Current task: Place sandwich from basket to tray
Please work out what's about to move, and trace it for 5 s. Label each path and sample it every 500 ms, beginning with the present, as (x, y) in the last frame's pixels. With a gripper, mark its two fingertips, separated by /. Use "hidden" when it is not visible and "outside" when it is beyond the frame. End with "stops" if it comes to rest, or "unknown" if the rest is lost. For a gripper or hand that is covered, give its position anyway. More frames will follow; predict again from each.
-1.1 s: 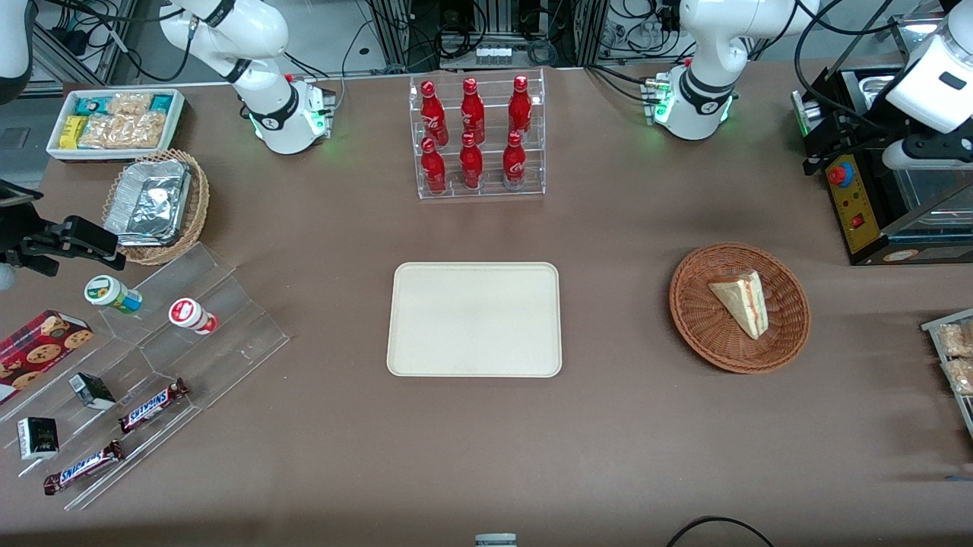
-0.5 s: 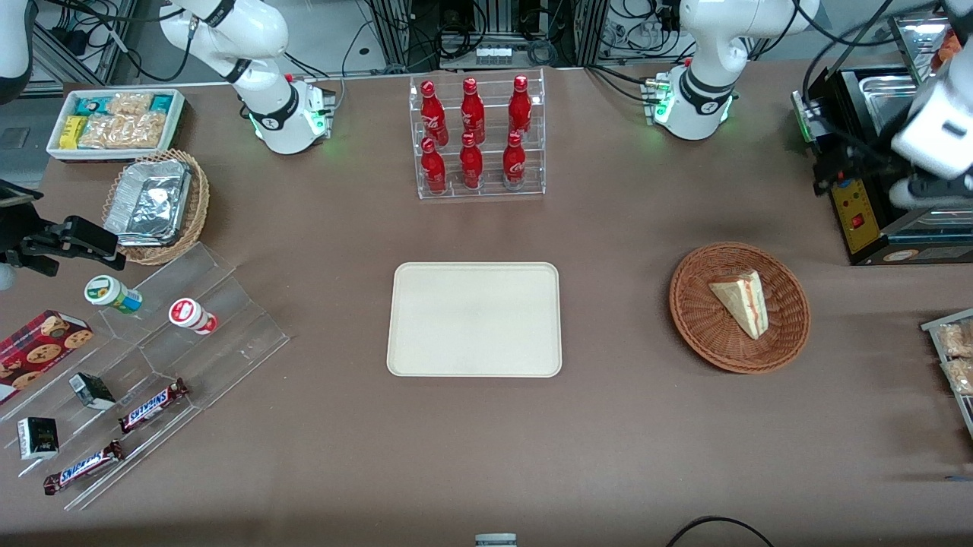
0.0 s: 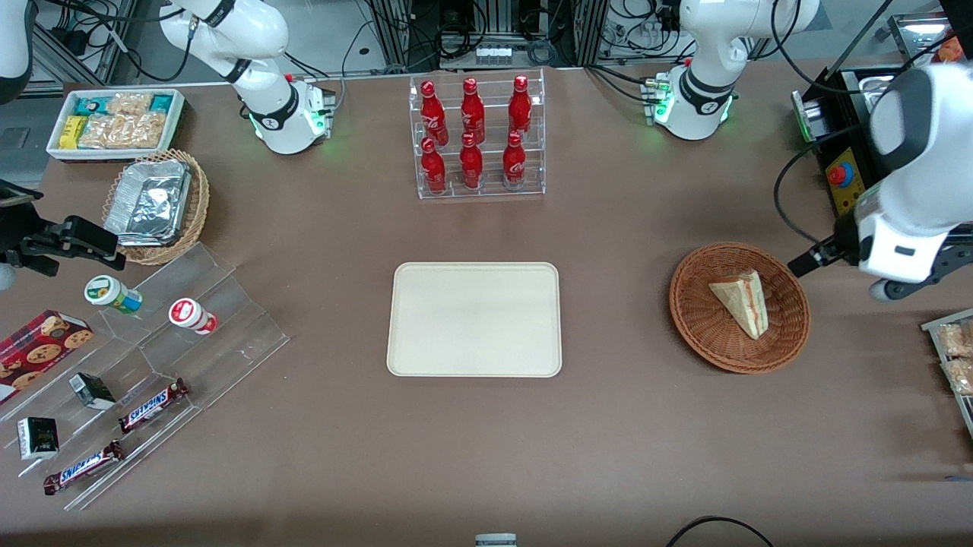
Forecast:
triangular sandwich: (742, 301) (742, 301) (742, 301) (742, 301) (746, 298) (765, 280) (760, 255) (713, 243) (652, 257) (576, 298) (530, 330)
gripper: (795, 270)/(839, 245) (761, 290)/(790, 262) (743, 297)/(769, 269) (733, 304)/(758, 276) (734, 295)/(746, 282) (764, 266)/(770, 261) (760, 236)/(767, 231) (713, 211)/(722, 209) (656, 228)/(665, 227) (567, 269)/(575, 268) (528, 303)/(536, 302)

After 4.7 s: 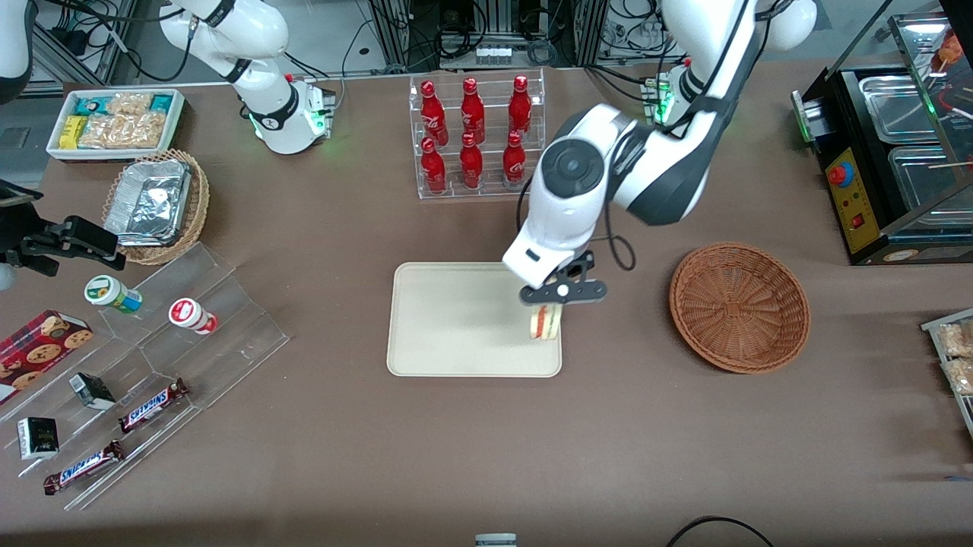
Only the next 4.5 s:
triangular sandwich: (544, 315) (521, 341) (514, 338) (512, 333) (511, 328) stops
gripper: (545, 282)/(553, 282) (519, 312)/(526, 311) (513, 314)/(520, 313) (510, 311)/(517, 310) (499, 310)/(526, 306) (499, 304)/(545, 296) (568, 245)/(623, 230) (665, 220)/(725, 207) (744, 209)/(806, 200) (805, 212)/(867, 204)

